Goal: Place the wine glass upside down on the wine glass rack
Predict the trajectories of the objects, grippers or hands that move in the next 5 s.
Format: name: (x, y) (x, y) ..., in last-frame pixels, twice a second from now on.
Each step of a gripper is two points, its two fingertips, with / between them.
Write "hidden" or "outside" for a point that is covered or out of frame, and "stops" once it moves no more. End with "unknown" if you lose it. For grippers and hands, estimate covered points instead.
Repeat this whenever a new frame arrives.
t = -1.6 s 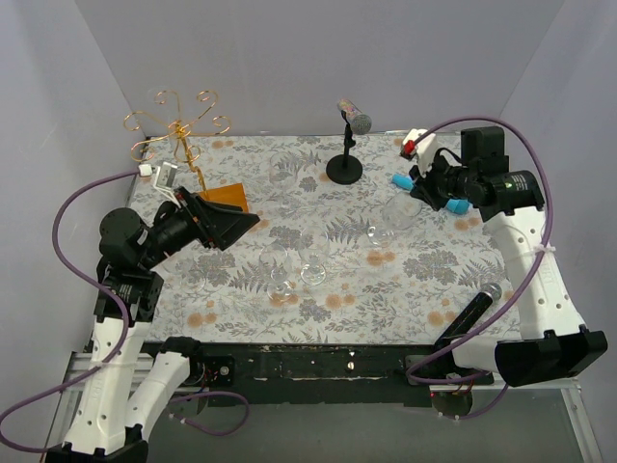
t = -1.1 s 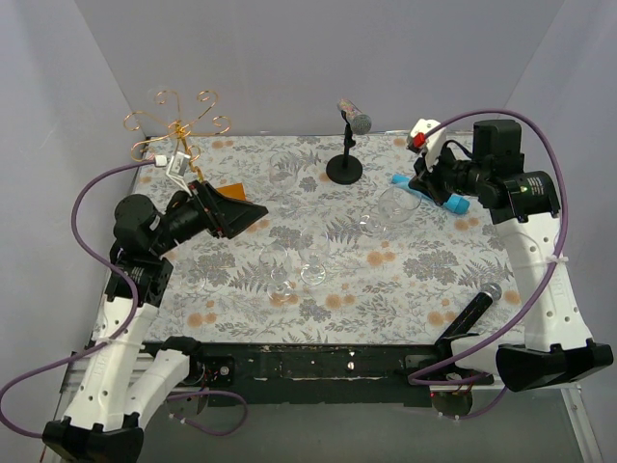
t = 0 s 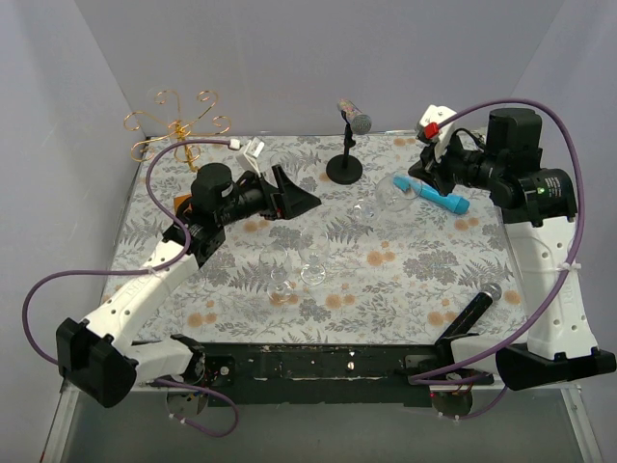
clear wine glass: (386, 199) (383, 188) (381, 177) (380, 175) (380, 175) (378, 175) (370, 174) (356, 171) (342, 167) (348, 171) (369, 183)
robot's left gripper: (300, 200)/(320, 200) (308, 189)/(328, 189) (319, 191)/(337, 187) (335, 199)/(343, 193) (347, 203)/(349, 201) (345, 200)/(346, 200) (331, 190)/(332, 190) (307, 184)/(309, 184) (288, 173)/(290, 173) (278, 149)/(280, 150) (315, 156)/(317, 158)
robot's right gripper: (409, 170)/(409, 170) (406, 161)/(406, 161) (403, 146)/(403, 146) (400, 147)/(400, 147) (399, 147)/(399, 147) (401, 148)/(401, 148) (395, 174)/(411, 138) (404, 187)/(420, 148) (410, 202)/(425, 162) (416, 194)/(431, 157) (410, 175)/(423, 145)

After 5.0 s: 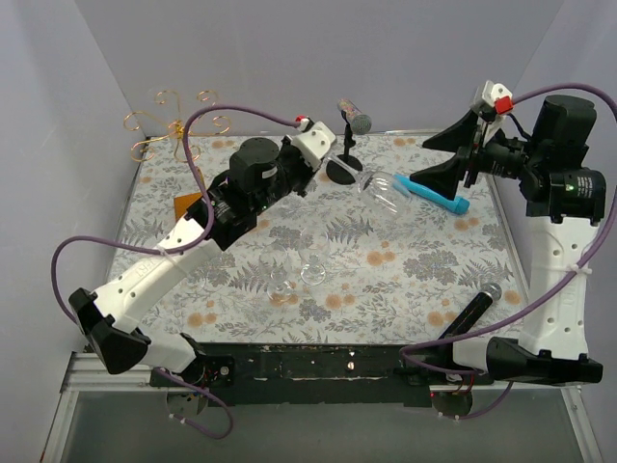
clear wine glass: (370, 183) (355, 176) (341, 168) (314, 140) (314, 137) (316, 146) (318, 158) (327, 170) (340, 179) (346, 191) (347, 193)
robot's left gripper: (319, 156)/(321, 158) (351, 172)/(352, 175) (314, 148)/(315, 151) (263, 104)/(265, 106) (272, 111)/(274, 114) (262, 122)/(264, 125) (268, 131)/(270, 133) (284, 142)/(286, 144) (305, 145)/(306, 148) (311, 150)/(312, 153) (308, 146)/(316, 162)
robot's right gripper: (409, 175)/(421, 144) (385, 184)/(390, 159) (409, 175)/(414, 146) (419, 164)/(416, 158) (395, 163)/(387, 156) (392, 154)/(381, 133) (384, 123)/(388, 80) (337, 160)/(347, 132) (321, 176)/(327, 154) (320, 163)/(320, 163) (318, 169)/(318, 169)

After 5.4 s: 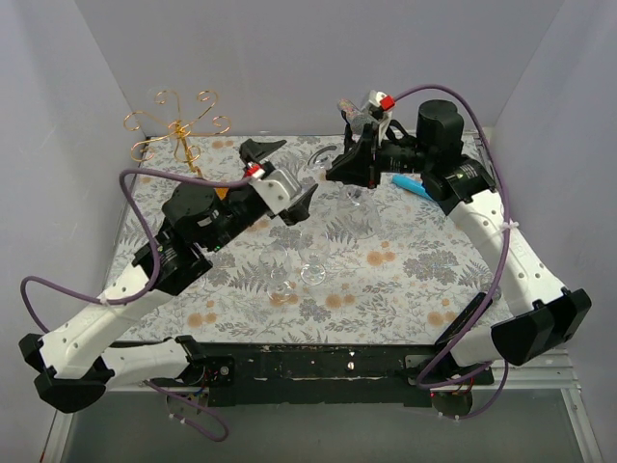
clear wine glass: (349, 197) (377, 189) (379, 198) (379, 199) (377, 199) (371, 200) (360, 196) (354, 195) (350, 197) (335, 199) (321, 173)
robot's left gripper: (286, 142)/(318, 183) (295, 145)/(318, 155) (311, 182)/(314, 171) (316, 182)/(315, 169) (337, 182)/(337, 170) (343, 175)/(343, 170) (344, 178)/(344, 176) (343, 180)/(343, 179) (339, 183)/(339, 182) (318, 188)/(318, 187) (299, 176)/(299, 175)
robot's right gripper: (327, 172)/(327, 172) (360, 164)/(360, 164) (361, 175)/(361, 175) (361, 177)/(361, 177) (359, 180)/(359, 180) (355, 184)/(355, 184) (350, 188)/(350, 188) (350, 195)/(348, 182) (361, 199)/(359, 166) (378, 198)/(379, 161) (389, 193)/(395, 159)

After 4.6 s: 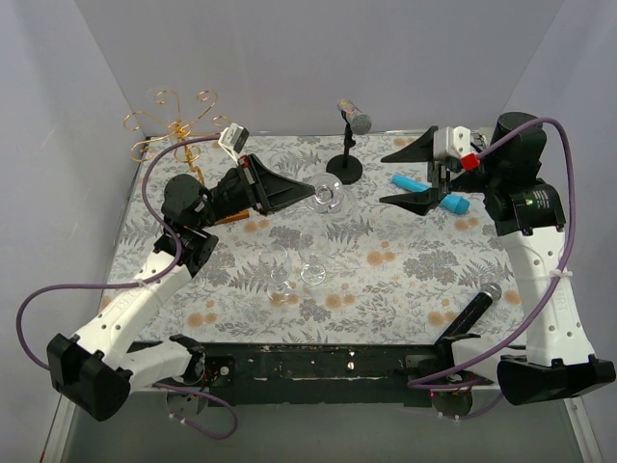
clear wine glass: (332, 199) (319, 167) (306, 135) (260, 86) (218, 45) (196, 42) (175, 39) (158, 44) (141, 58) (125, 71) (115, 87)
robot's left gripper: (314, 188)/(314, 187) (297, 170)/(296, 170) (283, 119)/(283, 118) (238, 68)/(238, 67) (197, 27)/(196, 26) (161, 15)/(161, 14) (141, 12)/(141, 10) (136, 19)/(136, 17) (129, 21)/(129, 19) (105, 25)/(105, 23) (88, 69)/(88, 67)
robot's right gripper: (379, 197)/(381, 160) (390, 195)/(397, 162) (386, 215)/(392, 186) (383, 227)/(390, 202) (382, 236)/(389, 212) (383, 235)/(389, 211) (382, 237)/(389, 213) (382, 238)/(389, 214) (382, 238)/(388, 215) stops

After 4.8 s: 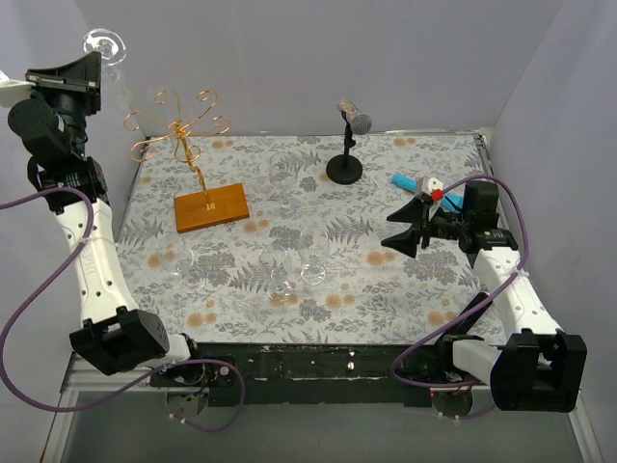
clear wine glass: (114, 80) (117, 101) (120, 123) (124, 143) (143, 153) (147, 152) (150, 146) (149, 139) (144, 137) (140, 143) (144, 150)
robot's left gripper: (93, 54)/(93, 52) (79, 78)/(79, 75) (96, 111)/(96, 109) (106, 121)/(106, 119) (122, 127)/(122, 125) (128, 126)/(128, 124) (129, 122)/(129, 120) (129, 117)/(129, 115) (127, 112)/(126, 110) (116, 115)/(115, 113) (122, 123)/(122, 121)

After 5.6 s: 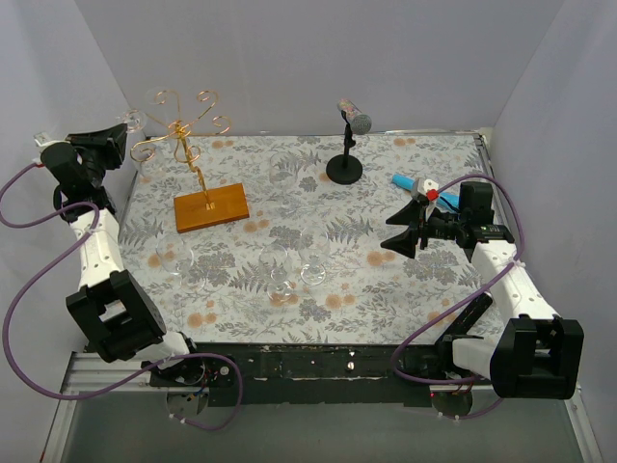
robot's left gripper: (124, 127)/(123, 124) (126, 130)/(124, 122) (120, 138)/(115, 115) (117, 154)/(125, 124) (163, 166)/(180, 146) (187, 183)/(206, 172) (203, 203)/(225, 201) (206, 207)/(230, 207) (202, 206)/(226, 204) stops
robot's right gripper: (381, 243)/(386, 221) (381, 243)/(386, 221) (381, 243)/(386, 221) (381, 242)/(387, 221) (382, 242)/(389, 220) (386, 242)/(392, 220) (390, 242)/(396, 220) (392, 244)/(400, 221) (393, 238)/(400, 214) (378, 233)/(382, 207) (367, 236)/(369, 210)

